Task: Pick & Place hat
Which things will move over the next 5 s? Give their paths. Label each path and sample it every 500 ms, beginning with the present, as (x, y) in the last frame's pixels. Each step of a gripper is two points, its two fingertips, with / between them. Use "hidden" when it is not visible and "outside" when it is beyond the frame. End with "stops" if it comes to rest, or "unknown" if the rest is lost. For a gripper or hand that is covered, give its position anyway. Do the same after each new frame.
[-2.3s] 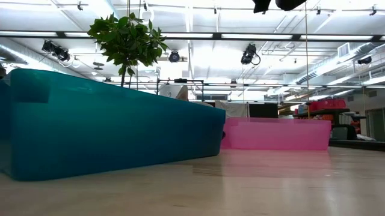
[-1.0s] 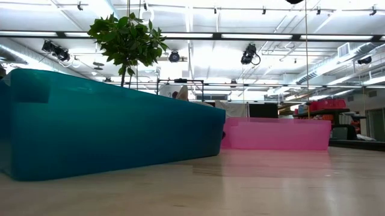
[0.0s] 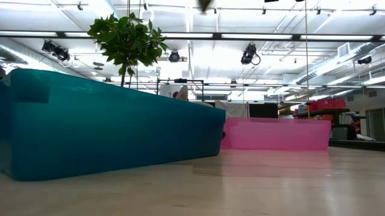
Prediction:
tan baseball cap: (205, 0) (193, 0) (198, 0) (207, 0) (211, 0) hidden hidden hidden hidden hidden hidden

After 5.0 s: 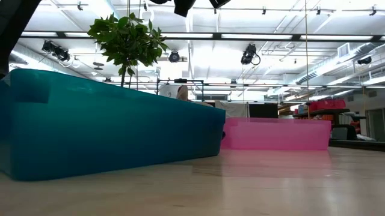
tan baseball cap: hidden hidden hidden hidden hidden (212, 0) (174, 32) (142, 46) (121, 41) (106, 38) (103, 31)
robot's right gripper: outside outside outside outside outside outside outside/(245, 0) outside/(241, 8) outside/(237, 10) stops

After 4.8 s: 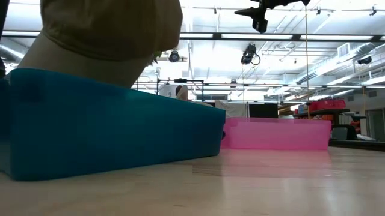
tan baseball cap: (102, 37) (105, 21) (118, 27) (132, 44) (153, 63) (155, 75) (156, 87) (156, 90) (153, 90) (150, 90) (155, 89)
robot's left gripper: outside outside outside outside (133, 5)/(133, 5) (135, 41)/(135, 41) (153, 74)/(153, 74) (148, 77)/(148, 77) (132, 77)/(132, 77) (128, 73)/(128, 73) (143, 72)/(143, 72)

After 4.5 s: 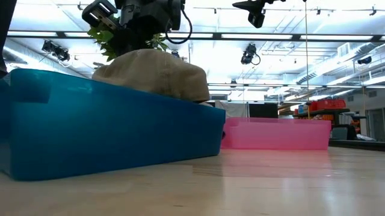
tan baseball cap: (150, 90) (155, 89) (159, 88) stops
robot's left gripper: (128, 73)/(128, 73) (143, 72)/(143, 72) (156, 72)/(156, 72) (159, 77)/(142, 68) (165, 56)/(149, 45) (169, 25)/(172, 17) (173, 8)/(176, 1) (174, 6)/outside stops
robot's right gripper: outside/(234, 4) outside/(234, 4) outside/(234, 5) outside/(234, 7) (229, 8)/(230, 28) (202, 39)/(206, 55) (194, 76)/(202, 91) (184, 87)/(192, 102) (182, 93)/(190, 106) (180, 96)/(186, 106) (180, 96)/(180, 96)

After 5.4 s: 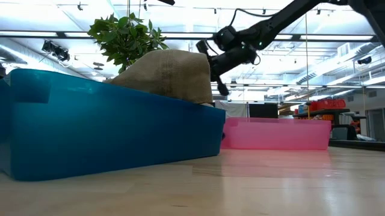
tan baseball cap: (191, 101) (214, 70) (226, 46) (222, 33) (223, 38) (229, 71) (235, 104) (236, 111) (236, 111) (236, 111) (233, 102)
robot's left gripper: (175, 5)/outside (179, 1)/outside outside outside outside outside outside outside outside outside outside
robot's right gripper: (188, 80)/(188, 80) (223, 58)/(223, 59) (239, 14)/(239, 14) outside outside outside outside outside (247, 45)/(251, 50) (253, 87)/(255, 92) (245, 101)/(248, 103)

